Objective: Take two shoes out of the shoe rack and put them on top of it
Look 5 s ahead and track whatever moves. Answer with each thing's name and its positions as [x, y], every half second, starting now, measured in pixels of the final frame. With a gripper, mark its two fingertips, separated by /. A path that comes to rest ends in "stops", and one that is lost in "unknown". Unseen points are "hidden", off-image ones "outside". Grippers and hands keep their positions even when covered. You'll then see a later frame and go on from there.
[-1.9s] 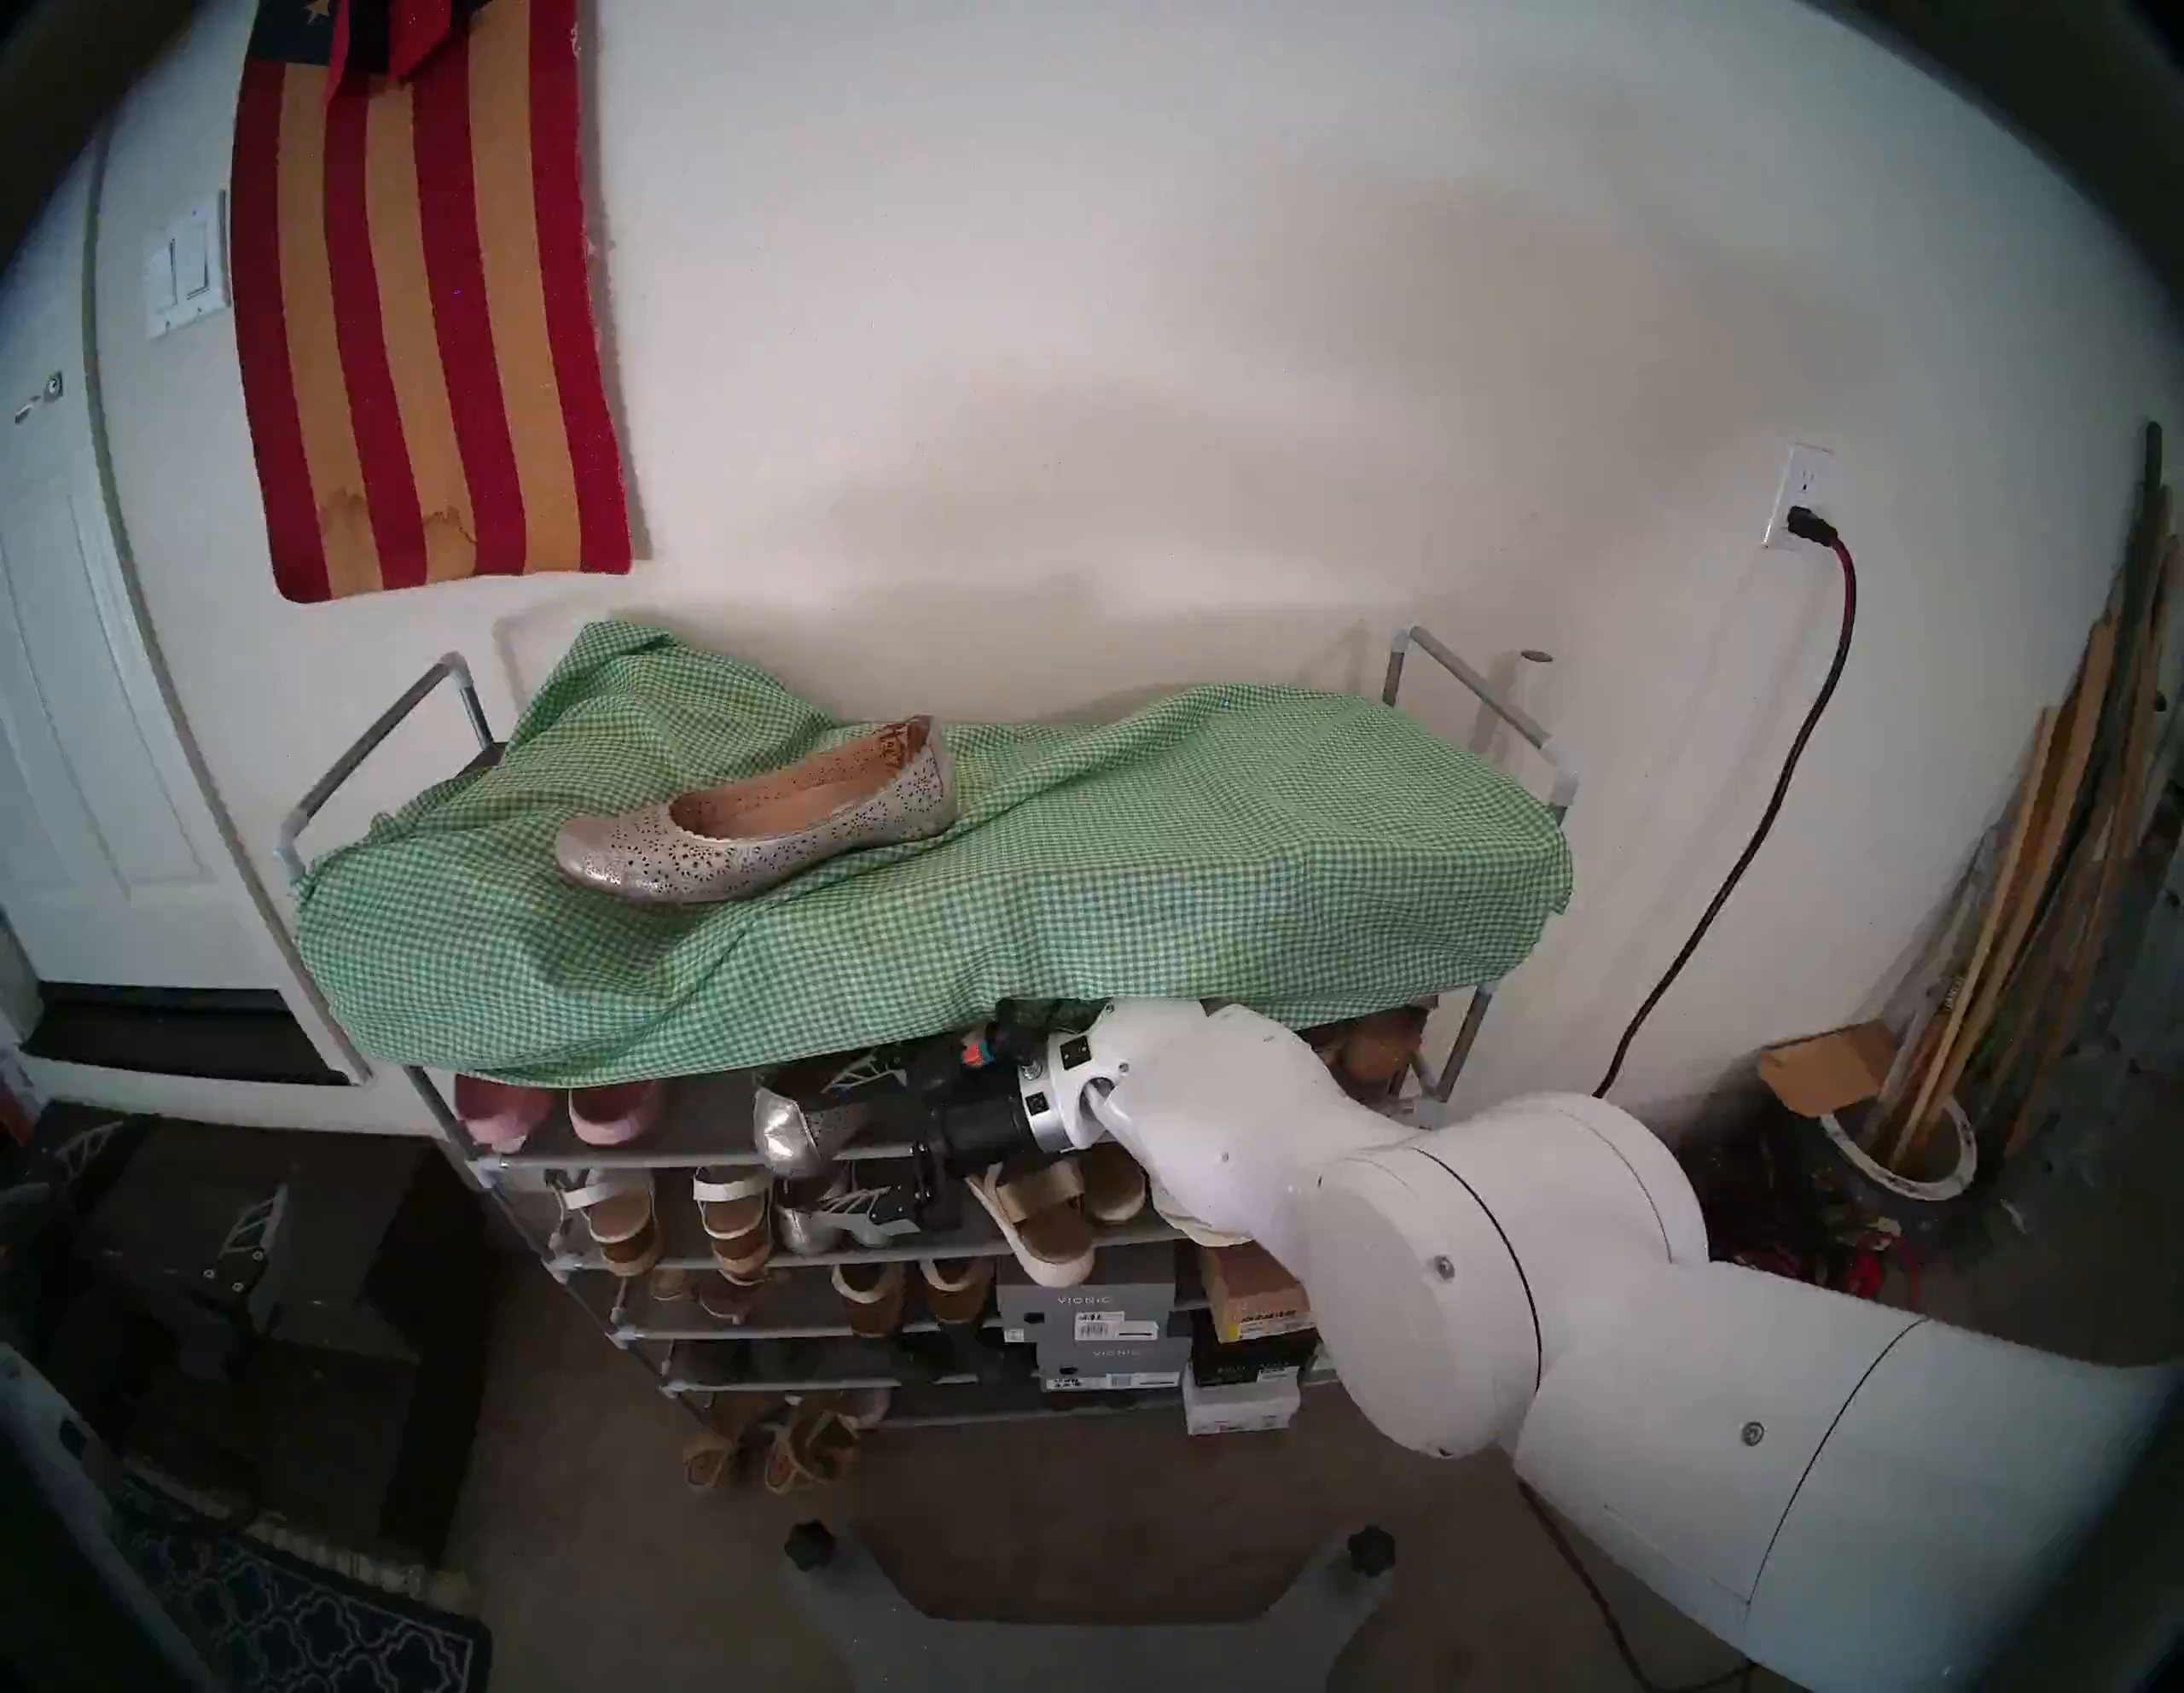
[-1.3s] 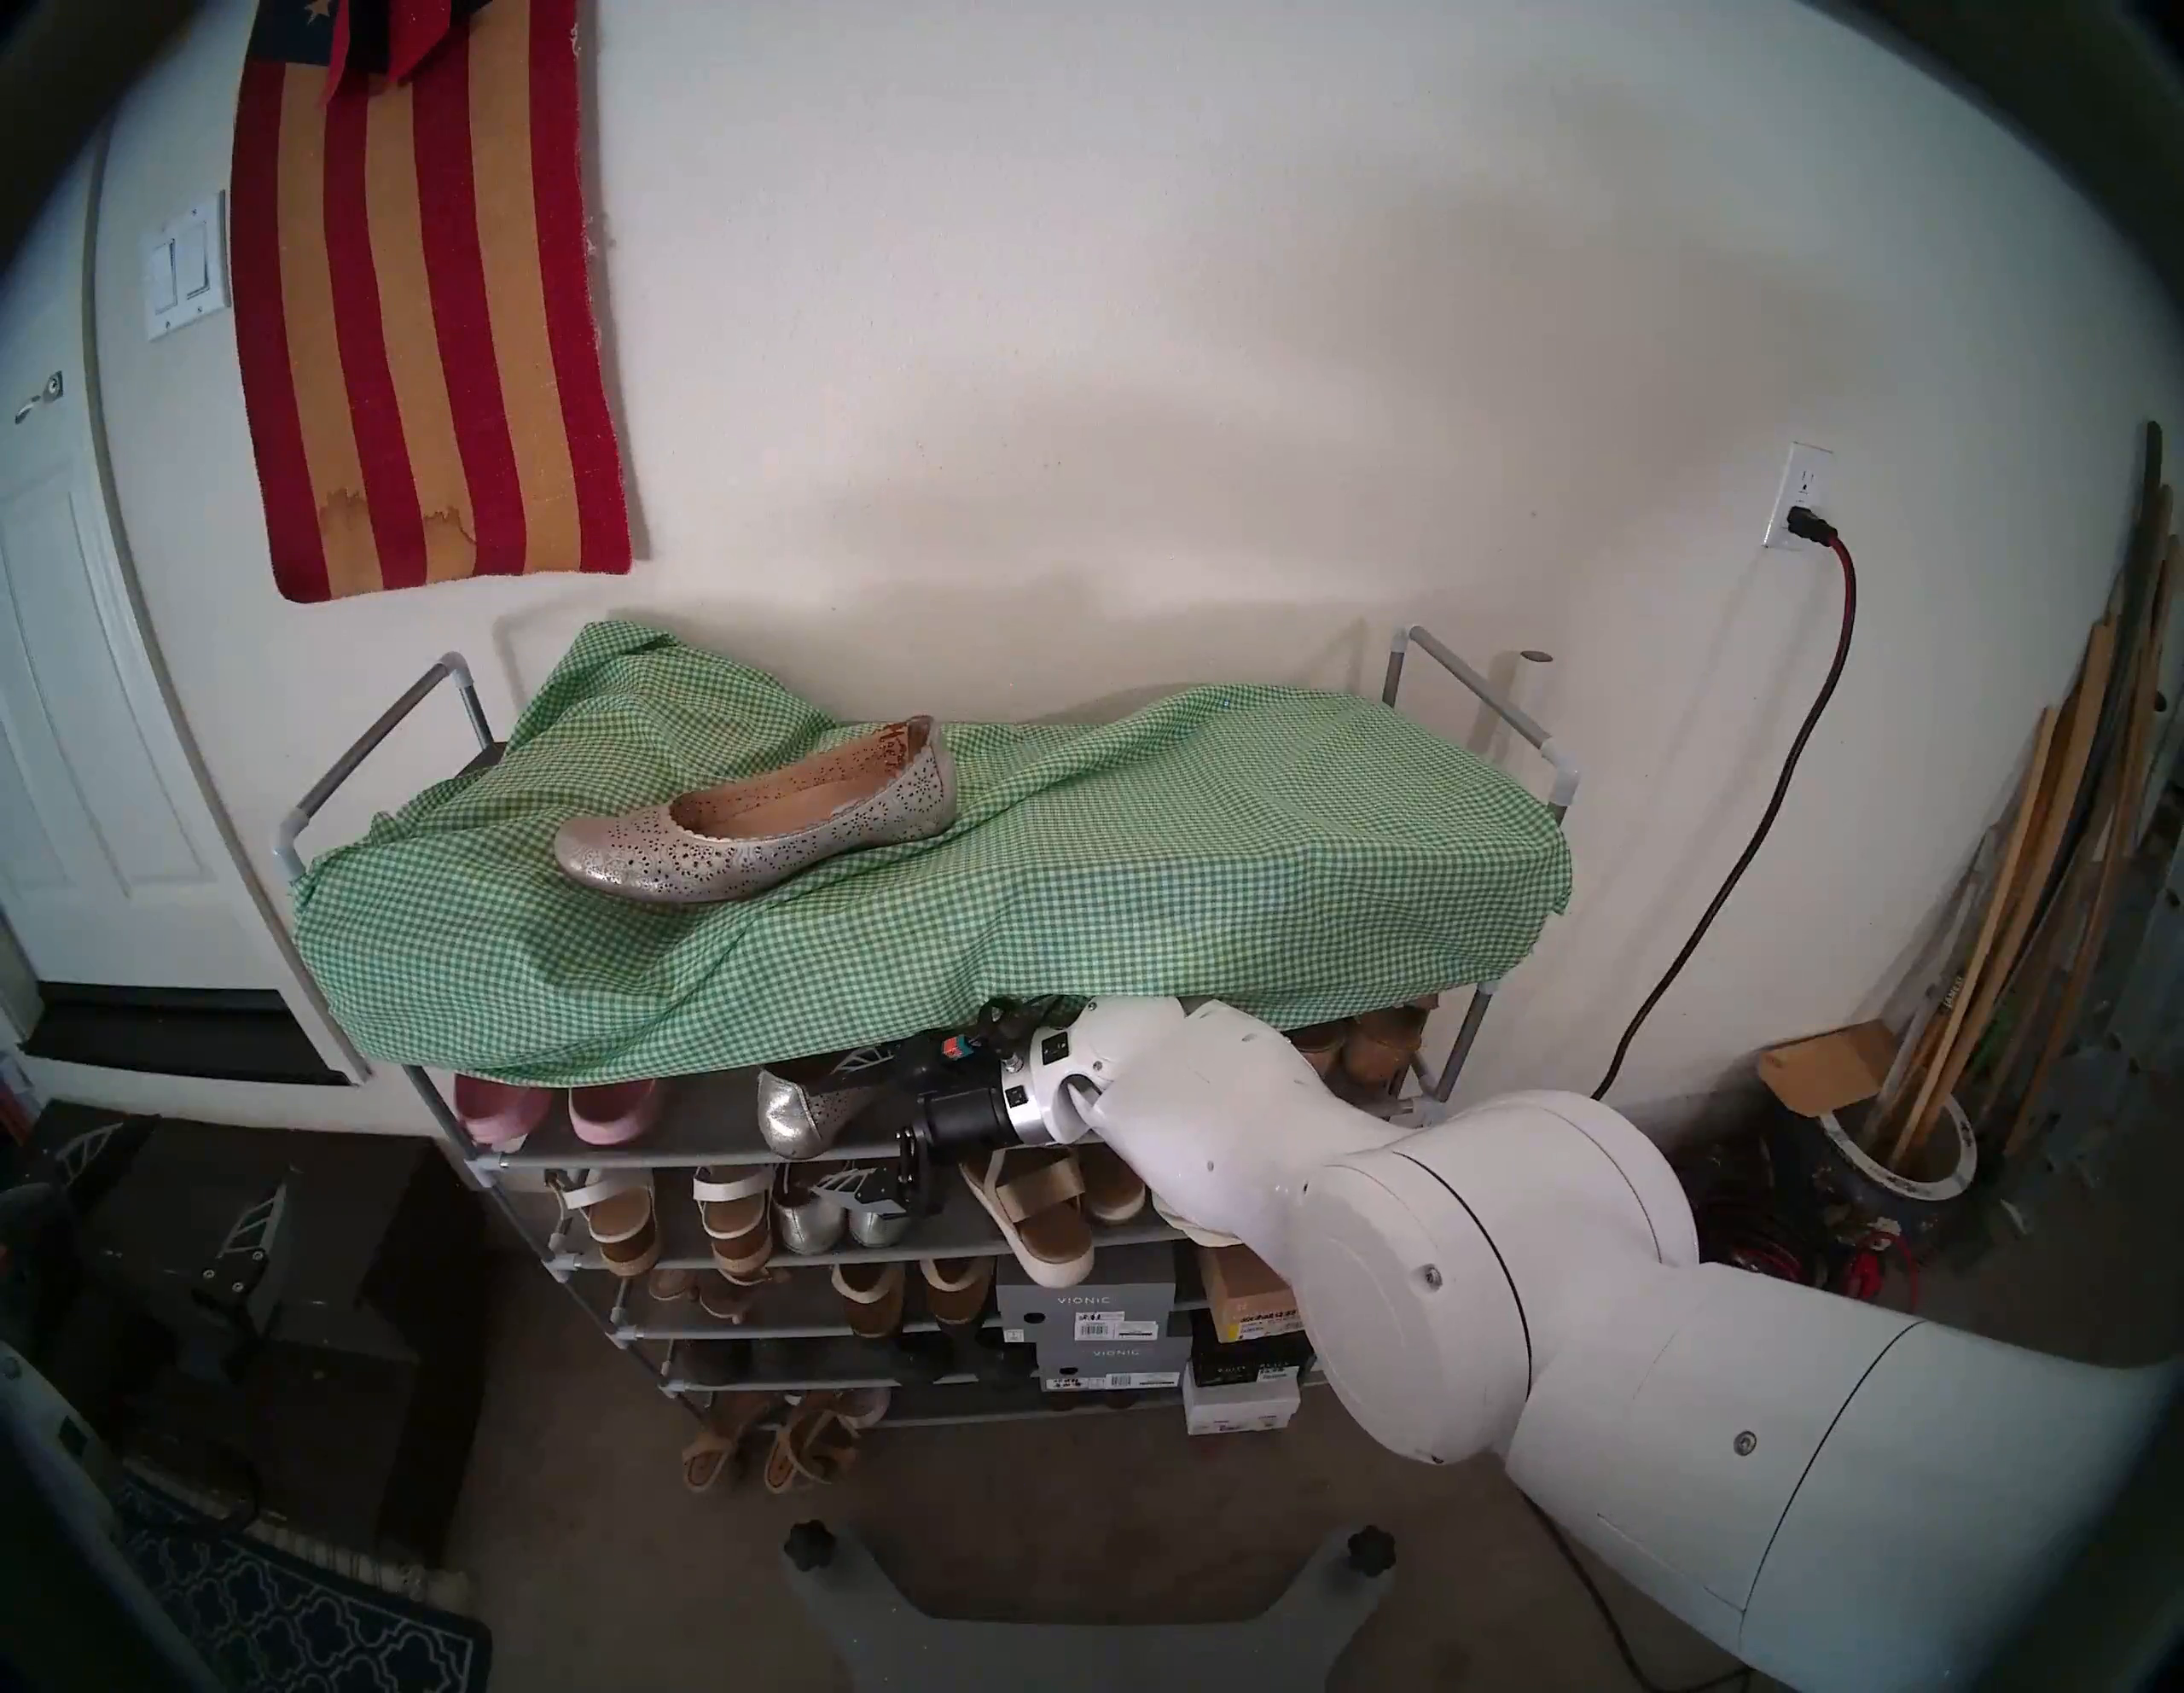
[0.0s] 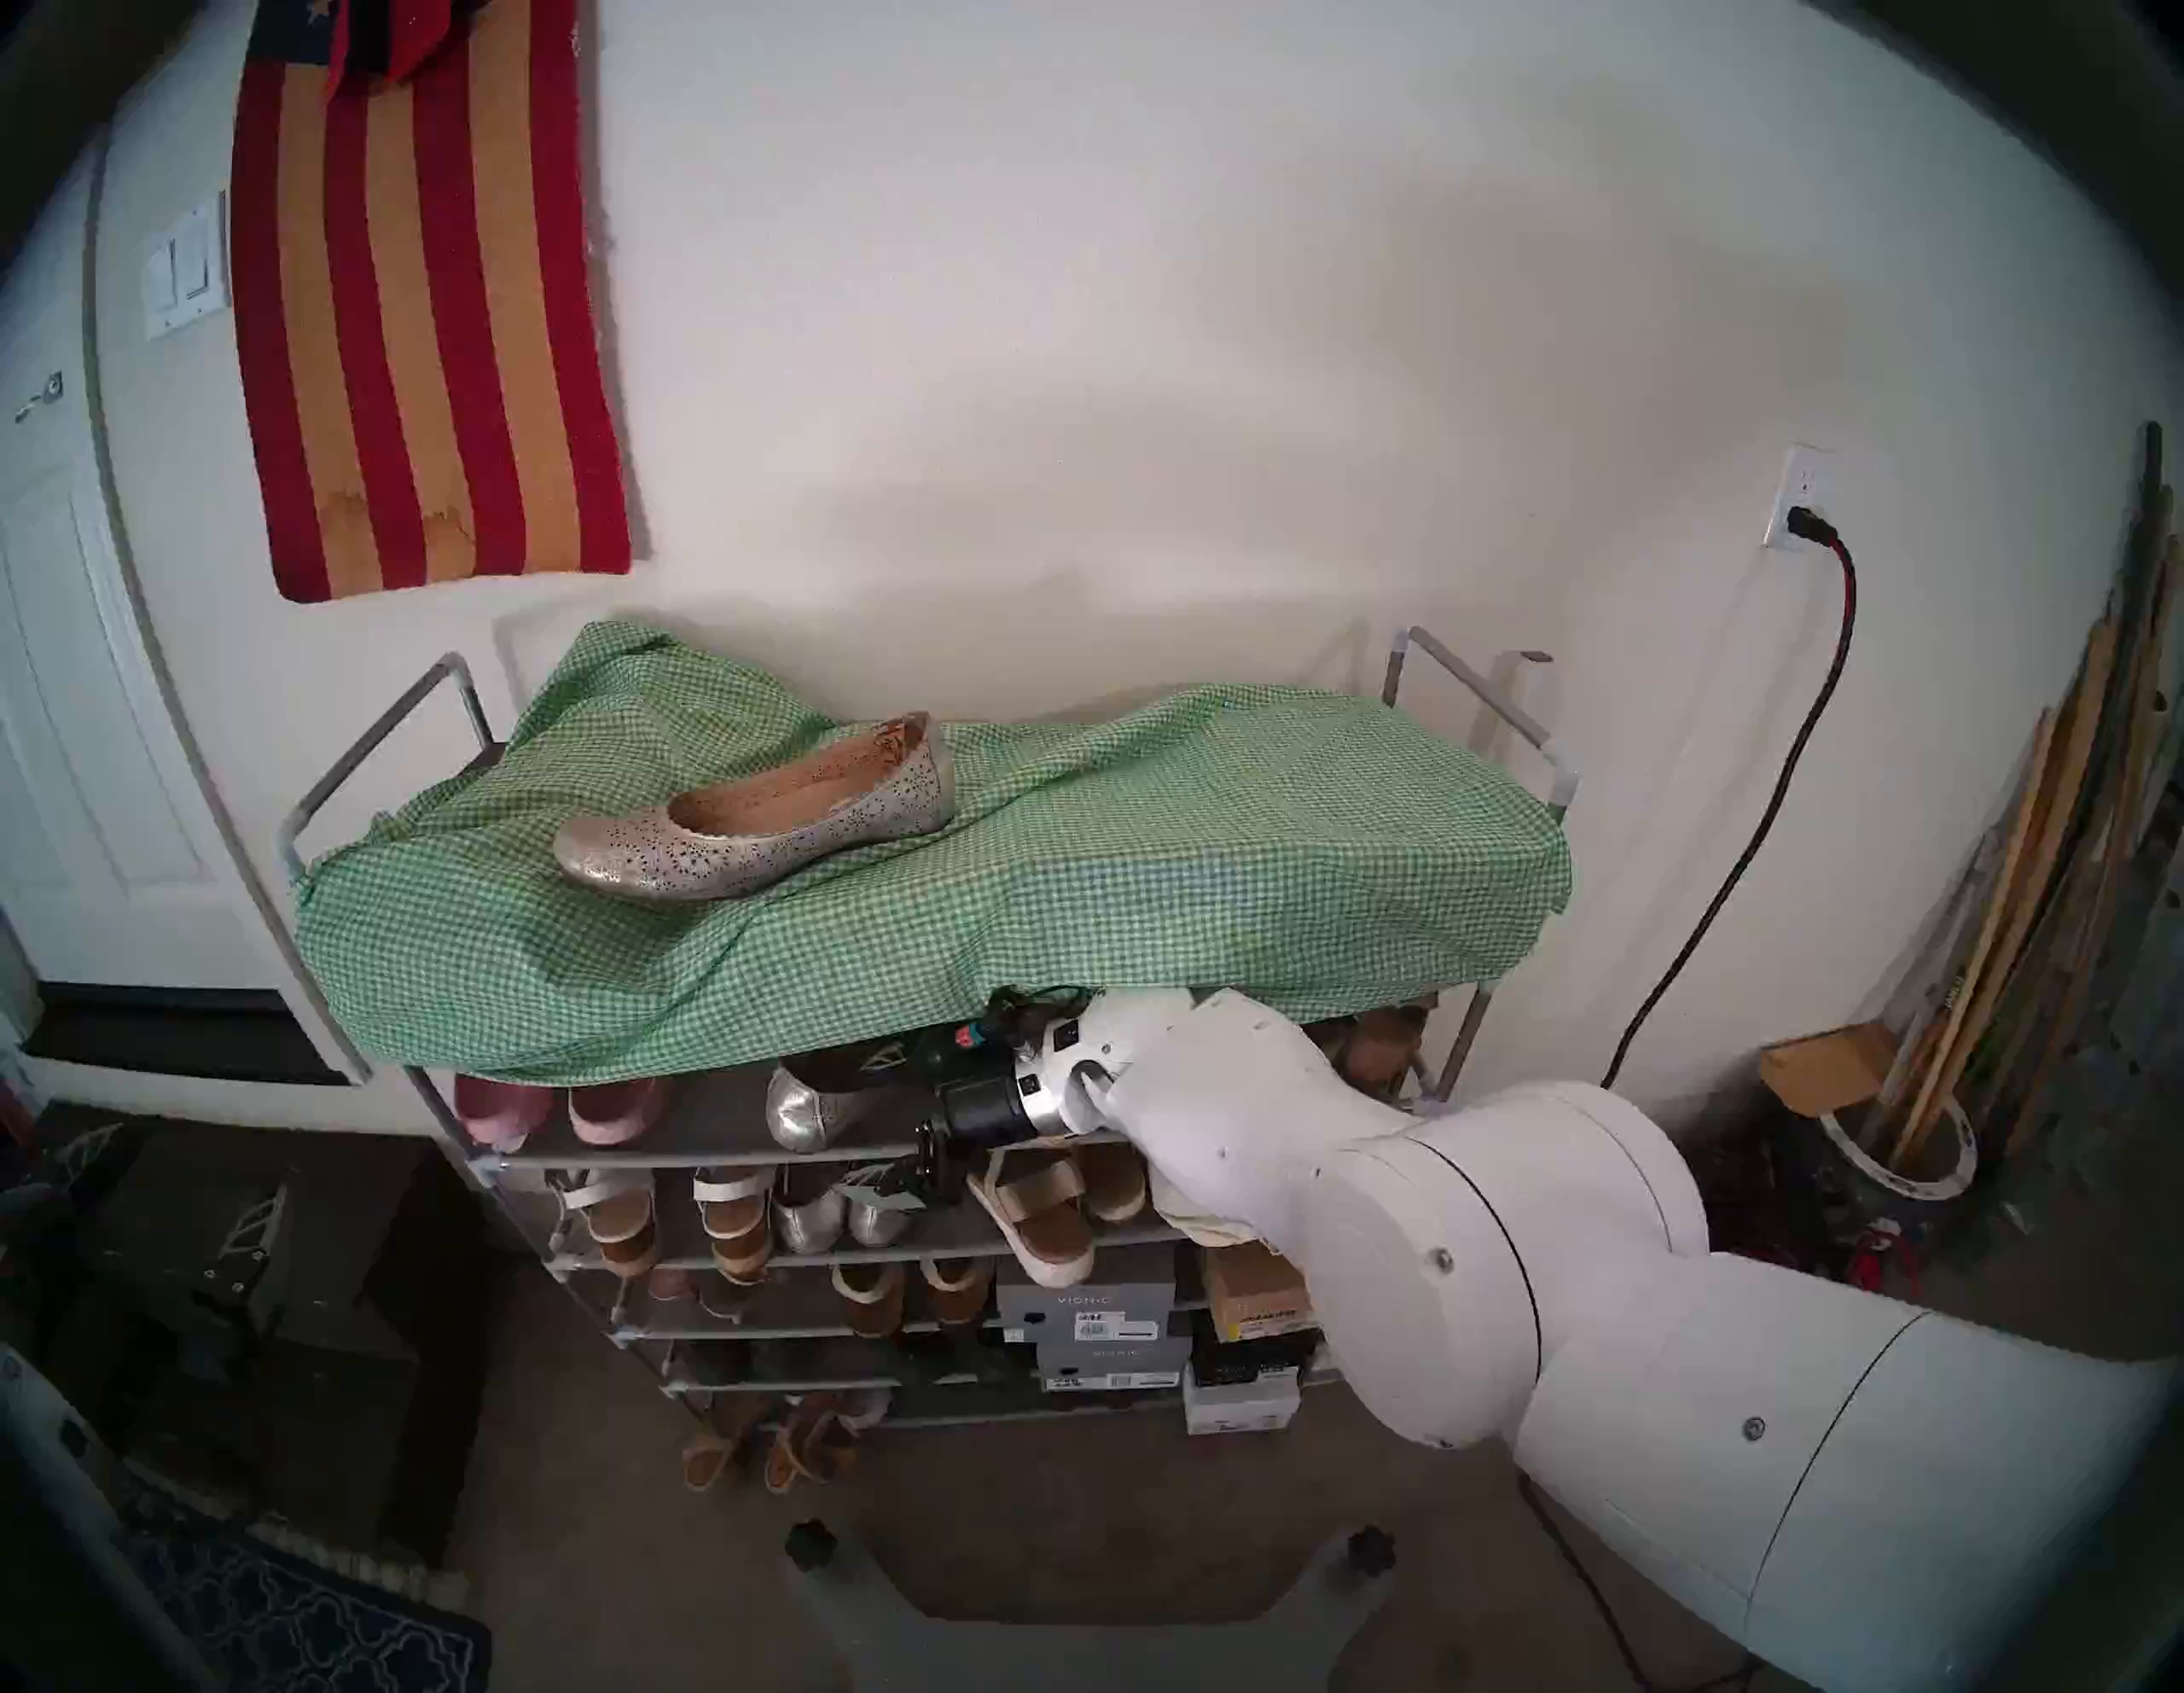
silver flat shoe: [846, 1085] [846, 1085] [844, 1089] [837, 1103] [840, 1102] [840, 1085] [833, 1069] [807, 1082] [775, 1096] [735, 1097] [706, 1092]
right gripper: [840, 1072]/[843, 1181] [834, 1072]/[834, 1181] [826, 1083]/[822, 1178] [810, 1136]/[795, 1178] [802, 1152]/[796, 1169] [802, 1109]/[798, 1124] [790, 1083]/[783, 1094] [752, 1096]/[745, 1109] [717, 1115]/[710, 1129] [677, 1122]/[670, 1135] [648, 1118]/[641, 1132]

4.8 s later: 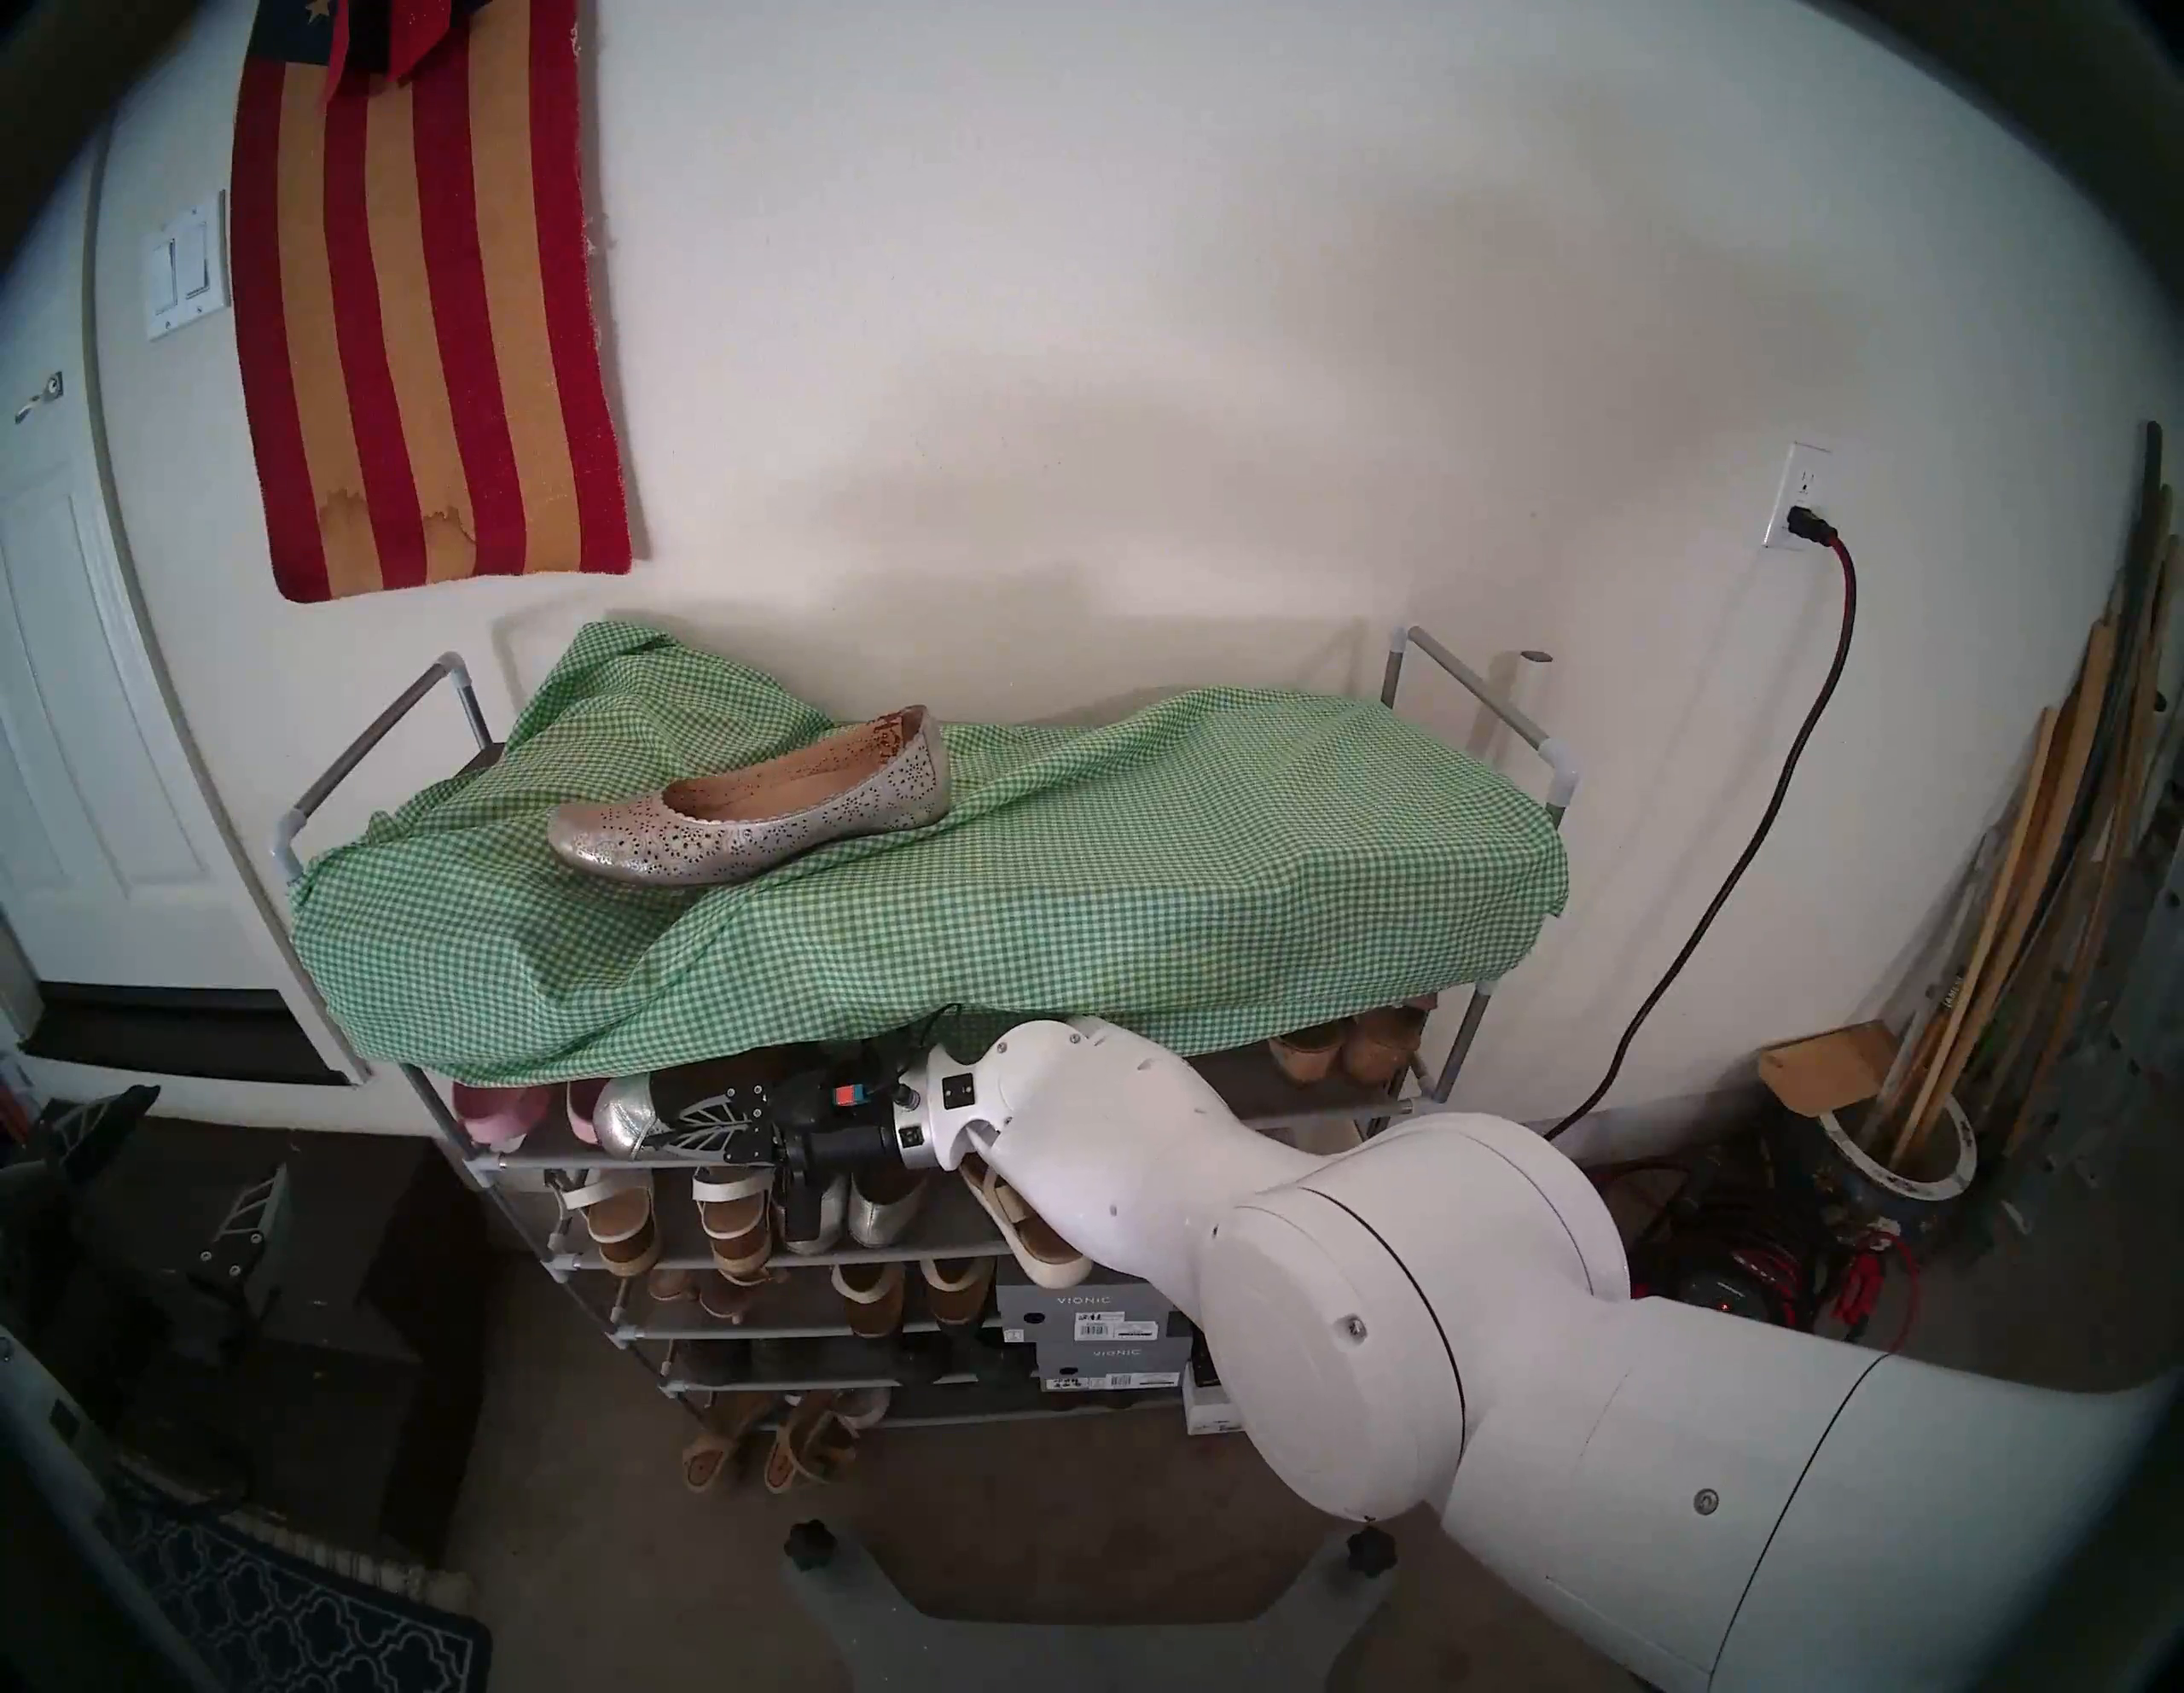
silver flat shoe: [710, 1096] [700, 1087] [689, 1079] [685, 1110] [681, 1141] [672, 1164] [659, 1164] [624, 1157] [566, 1160] [510, 1163] [515, 1150]
right gripper: [652, 1123]/[645, 1137] [642, 1111]/[635, 1125] [631, 1099]/[624, 1113] [627, 1142]/[620, 1155] [623, 1184]/[616, 1198] [614, 1222]/[607, 1236] [597, 1215]/[590, 1229] [556, 1195]/[549, 1208] [490, 1185]/[484, 1201] [425, 1177]/[418, 1194] [434, 1150]/[425, 1165]

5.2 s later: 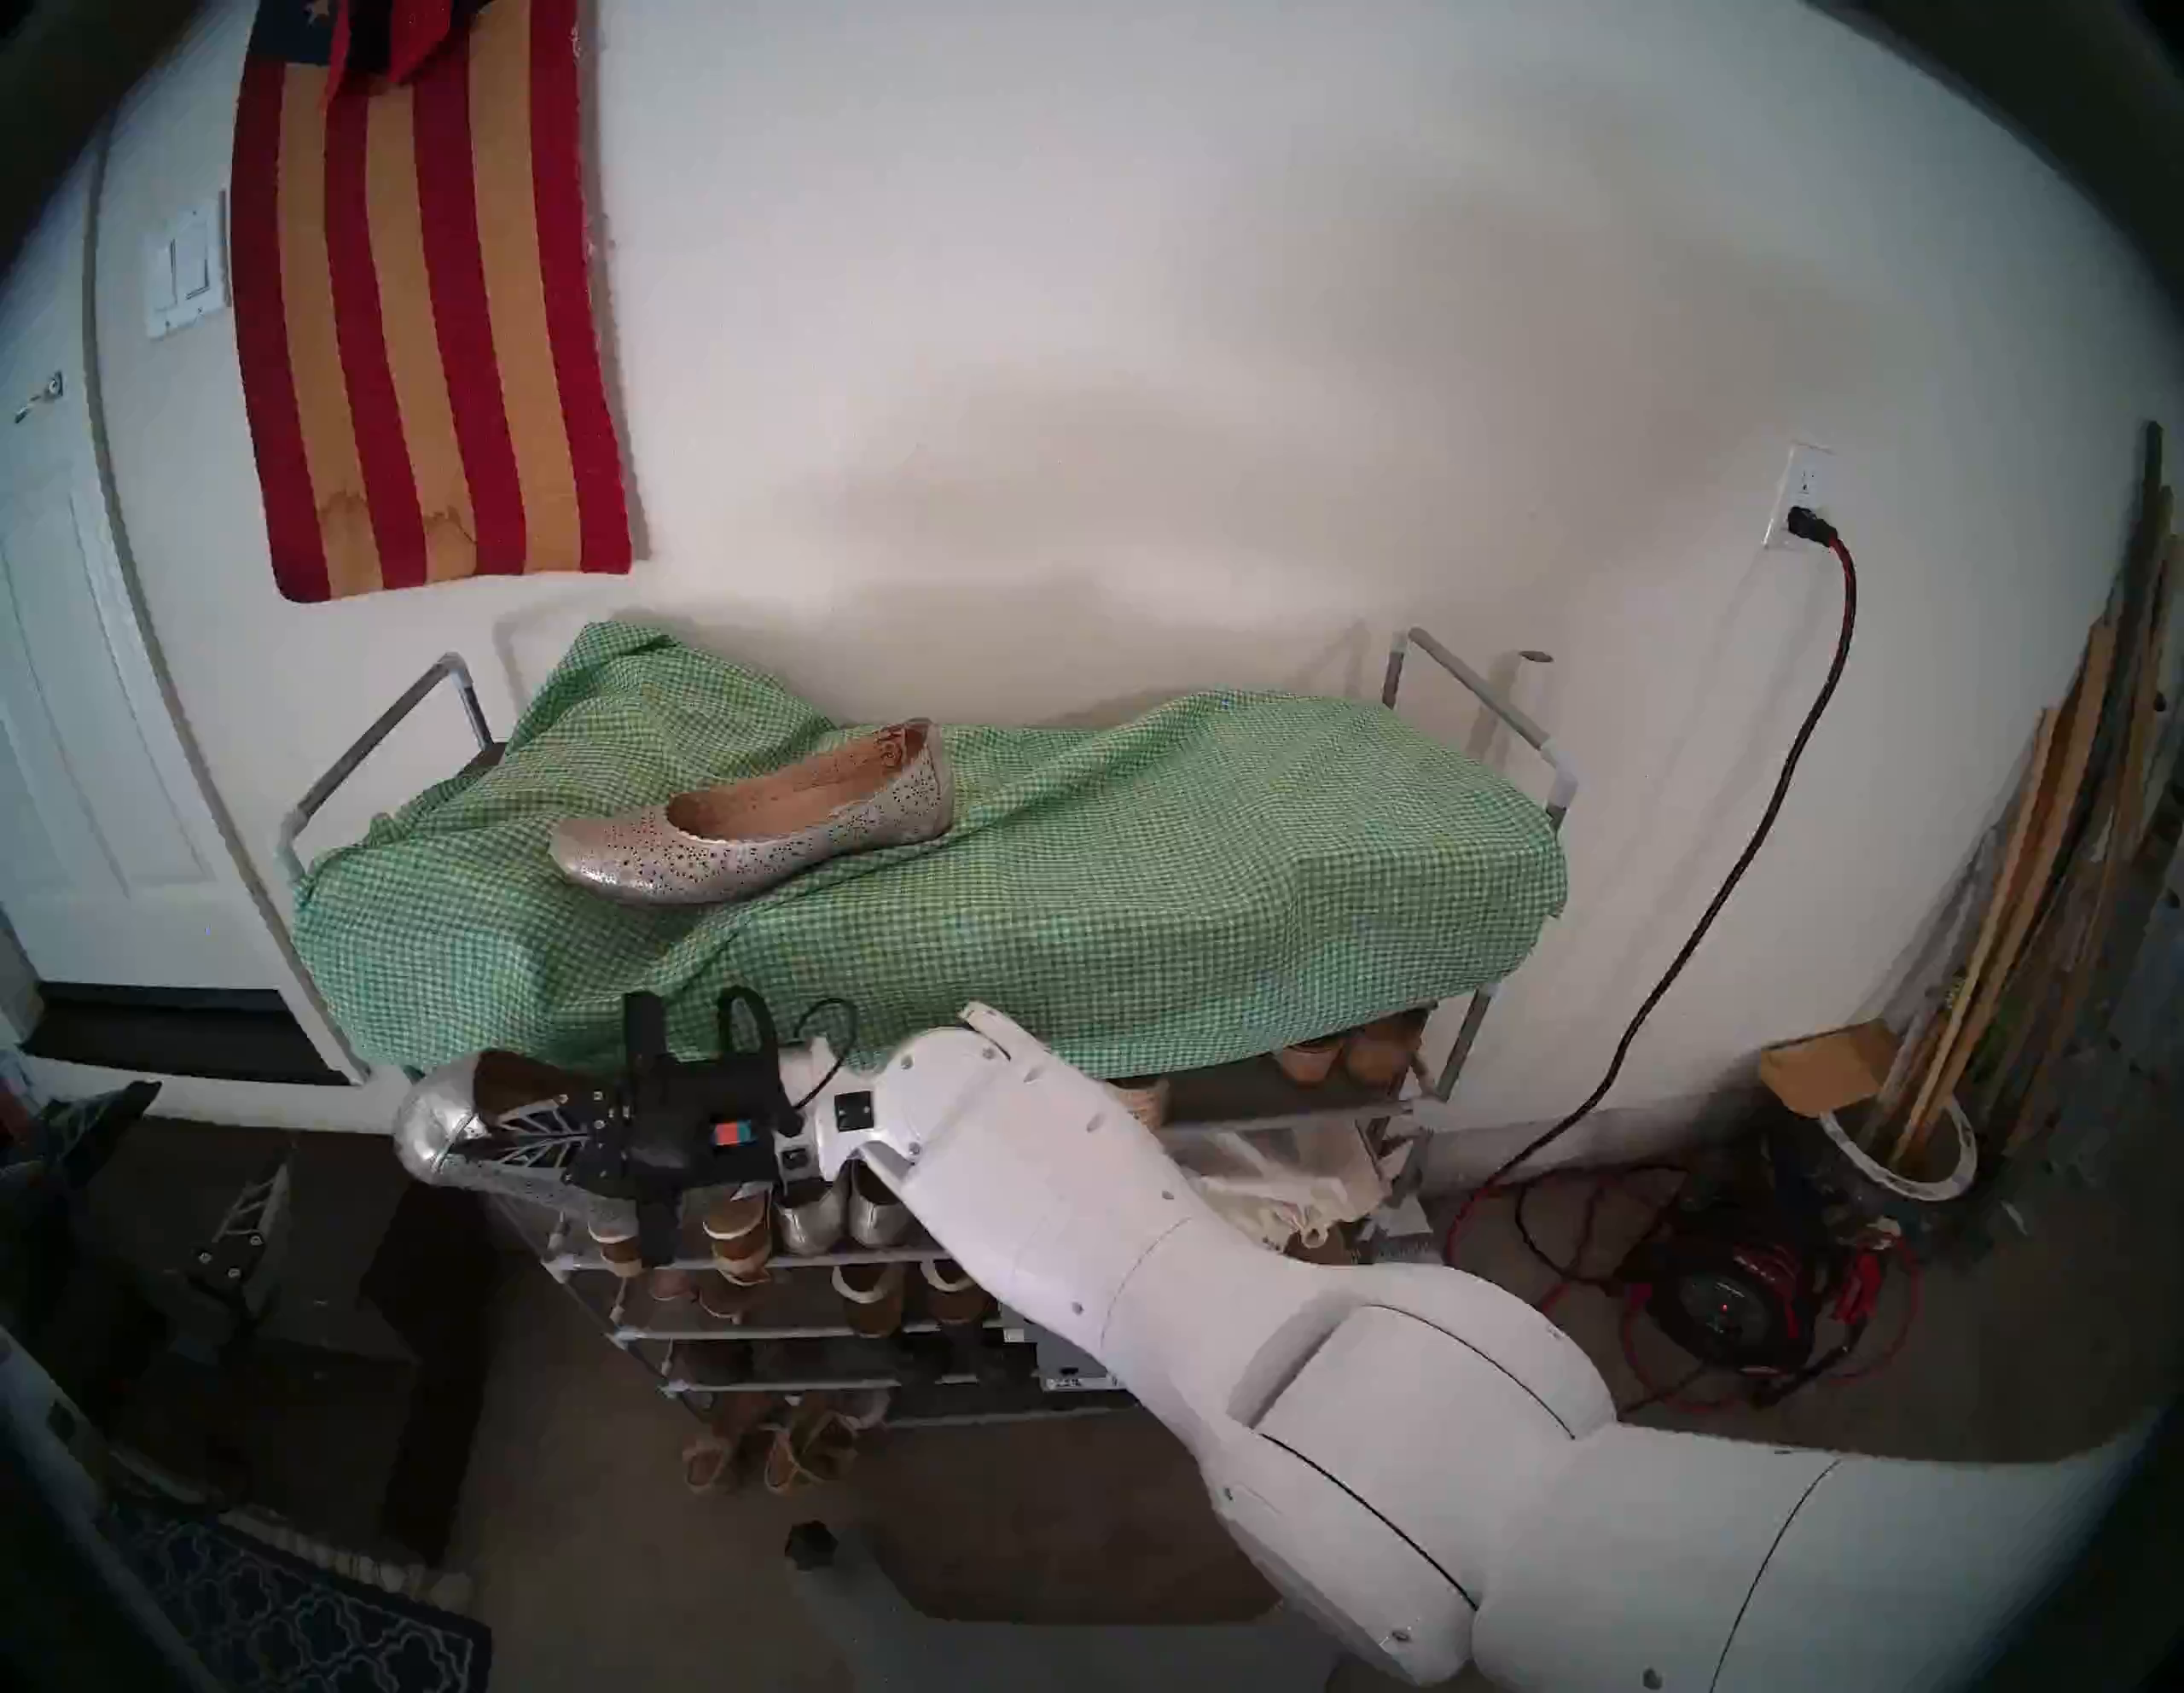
silver flat shoe: [532, 1140] [615, 1086] [580, 1042] [493, 977] [578, 771] [806, 701] [1030, 765] [1091, 786] stops
right gripper: [457, 1133]/[447, 1147] [540, 1048]/[530, 1061] [496, 1009]/[486, 1020] [394, 932]/[381, 943] [484, 696]/[470, 707] [736, 622]/[723, 632] [973, 744]/[962, 754] [1050, 793]/[1043, 808] [1058, 812]/[1054, 835] [1015, 715]/[1042, 833] [886, 532]/[929, 668]

